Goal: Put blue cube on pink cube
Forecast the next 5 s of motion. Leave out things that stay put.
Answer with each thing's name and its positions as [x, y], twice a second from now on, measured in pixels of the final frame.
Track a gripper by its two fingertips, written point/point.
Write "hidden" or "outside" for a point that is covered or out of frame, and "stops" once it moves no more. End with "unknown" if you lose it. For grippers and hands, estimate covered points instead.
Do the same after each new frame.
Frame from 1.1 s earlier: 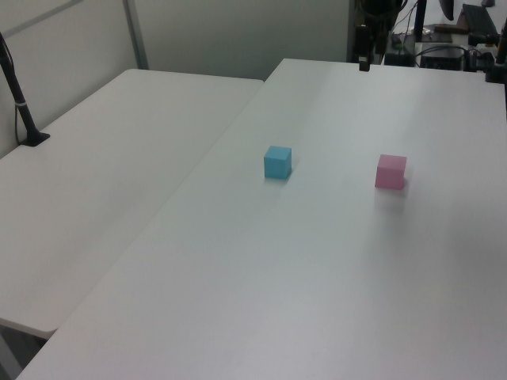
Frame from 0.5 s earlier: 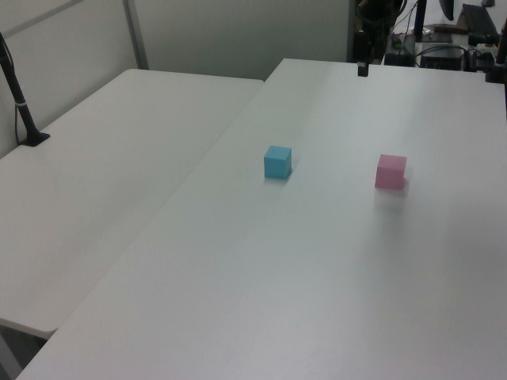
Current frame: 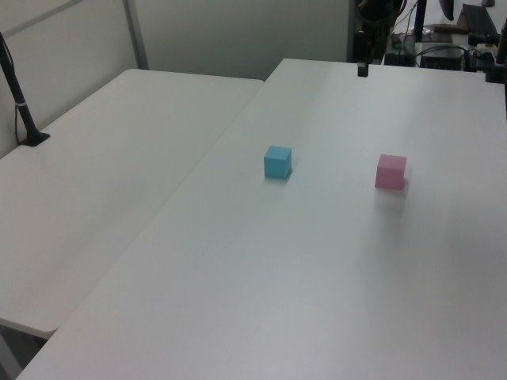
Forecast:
blue cube: [277, 162] [277, 162] [277, 162] [277, 162] [277, 162] [277, 162] [274, 145] [287, 100] [332, 98] [375, 119] [390, 132]
gripper: [378, 60]/[363, 76] [378, 60]/[363, 76] [351, 71]/[336, 86] [296, 96]/[277, 109] [289, 137]/[275, 155] [290, 158]/[277, 175] [278, 150]/[269, 162] [290, 84]/[280, 94] [348, 90]/[342, 100] [388, 115]/[385, 126] [397, 128]/[393, 139]

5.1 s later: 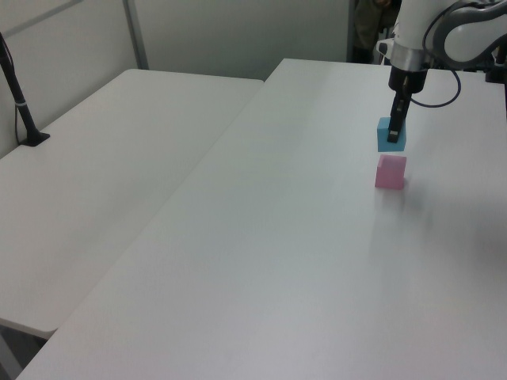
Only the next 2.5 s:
blue cube: [391, 135] [393, 144] [395, 147] stops
gripper: [396, 130]/[392, 142] [397, 138]/[393, 151] [399, 140]/[395, 154] [403, 126]/[395, 144] [403, 37]/[392, 53] [389, 43]/[378, 60]

